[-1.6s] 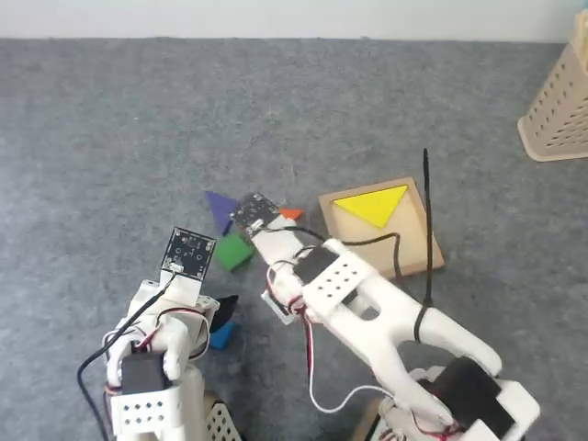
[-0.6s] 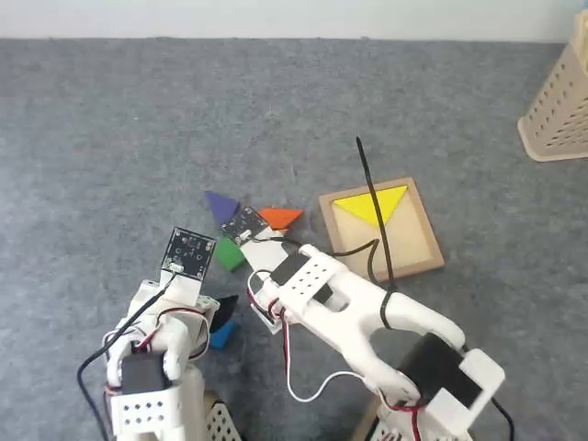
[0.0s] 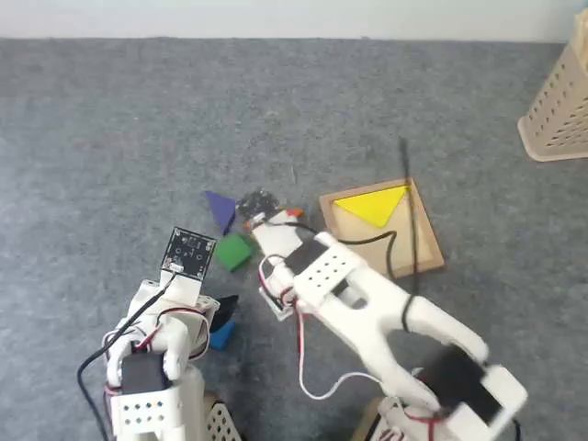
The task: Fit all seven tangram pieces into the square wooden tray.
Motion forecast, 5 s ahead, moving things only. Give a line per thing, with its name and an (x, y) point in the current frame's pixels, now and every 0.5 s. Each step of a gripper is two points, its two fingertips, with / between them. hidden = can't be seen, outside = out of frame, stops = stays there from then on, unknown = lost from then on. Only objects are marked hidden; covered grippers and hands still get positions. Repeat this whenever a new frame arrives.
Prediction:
right gripper: (292, 289)/(317, 270) (286, 286)/(312, 268) (282, 285)/(309, 268) (284, 288)/(310, 271) (287, 290)/(311, 273) (305, 272)/(329, 257) (297, 262)/(322, 249) (294, 257)/(319, 245) (290, 248)/(315, 237) (293, 245)/(318, 235) (299, 250)/(324, 239)

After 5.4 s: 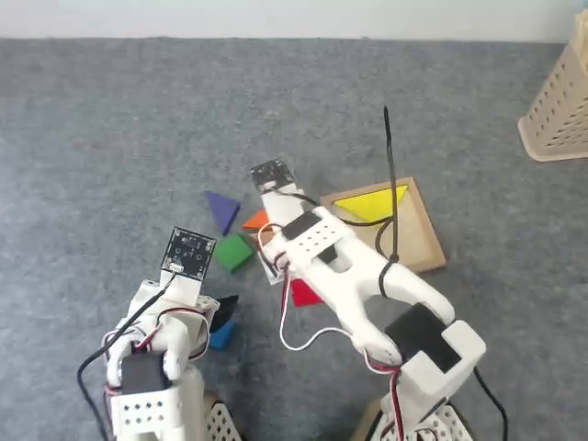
right gripper: (294, 258)/(318, 244) (295, 275)/(319, 255) (295, 293)/(320, 265) (296, 303)/(321, 271) (300, 299)/(324, 268) (311, 286)/(336, 258) (304, 291)/(330, 262) (294, 300)/(320, 268) (291, 303)/(316, 272) (294, 299)/(312, 277) (294, 297)/(313, 276)

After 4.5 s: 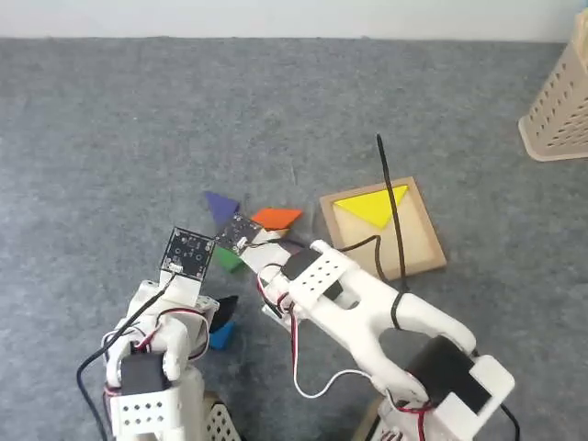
right gripper: (294, 299)/(312, 277) (294, 297)/(313, 276) (295, 295)/(313, 274) (327, 271)/(346, 252) (362, 252)/(383, 235) (381, 236)/(402, 220) (390, 224)/(412, 210) (395, 221)/(419, 210) (400, 218)/(425, 211) (400, 220)/(426, 215) (400, 224)/(426, 220)

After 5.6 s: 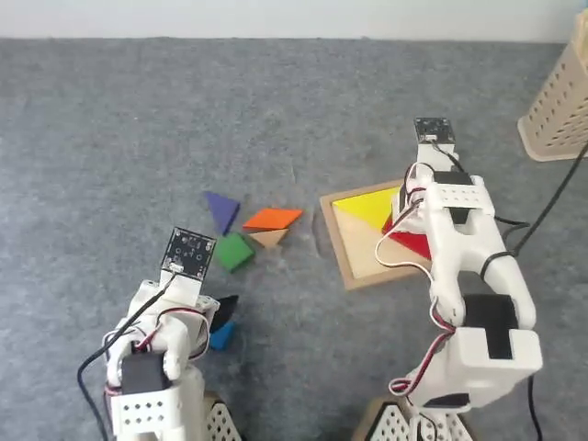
red triangle: (410, 227) (407, 228) (406, 227) (407, 224) (407, 223) (399, 227) (391, 229) stops
square wooden tray: (383, 233) (381, 233) (380, 233) (380, 233) (380, 233) (372, 234) (364, 235) stops
yellow triangle: (374, 205) (372, 205) (371, 205) (371, 205) (371, 205) (366, 206) (361, 207) stops
right gripper: (401, 226)/(428, 225) (396, 229)/(425, 227) (396, 232)/(425, 230) (408, 224)/(438, 223) (429, 222)/(458, 226) (426, 233)/(455, 237) (417, 238)/(446, 238) (334, 231)/(364, 219) (296, 230)/(323, 211) (274, 230)/(296, 208) (266, 230)/(282, 209)

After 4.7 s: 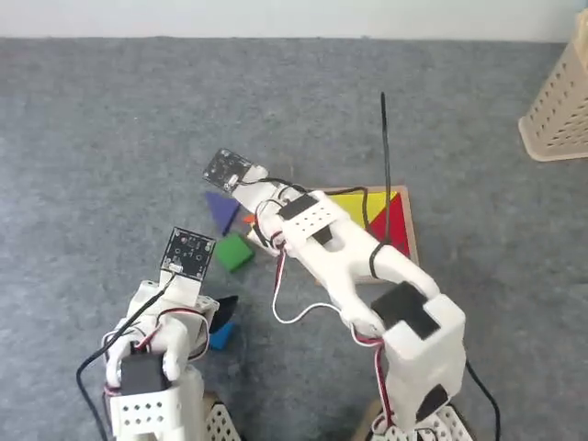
orange parallelogram: (273, 220) (272, 220) (296, 203) (342, 220) (358, 252) (367, 247) (366, 237) (356, 238) (352, 238) (348, 233) (341, 230)
right gripper: (266, 231)/(286, 207) (266, 230)/(280, 210) (290, 215)/(306, 198) (340, 232)/(356, 215) (354, 263)/(369, 245) (363, 258)/(379, 241) (360, 247)/(377, 232) (351, 249)/(367, 232) (347, 248)/(364, 232) (340, 240)/(361, 229) (331, 233)/(354, 227)

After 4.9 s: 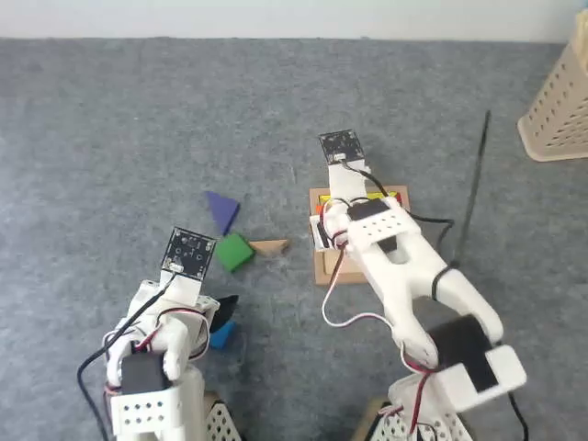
right gripper: (332, 233)/(354, 227) (330, 233)/(355, 226) (344, 225)/(369, 219) (335, 230)/(358, 222) (335, 227)/(358, 219) (342, 236)/(362, 227) (320, 236)/(339, 225) (334, 231)/(353, 220) (341, 249)/(358, 239) (335, 258)/(352, 247) (332, 263)/(348, 252)

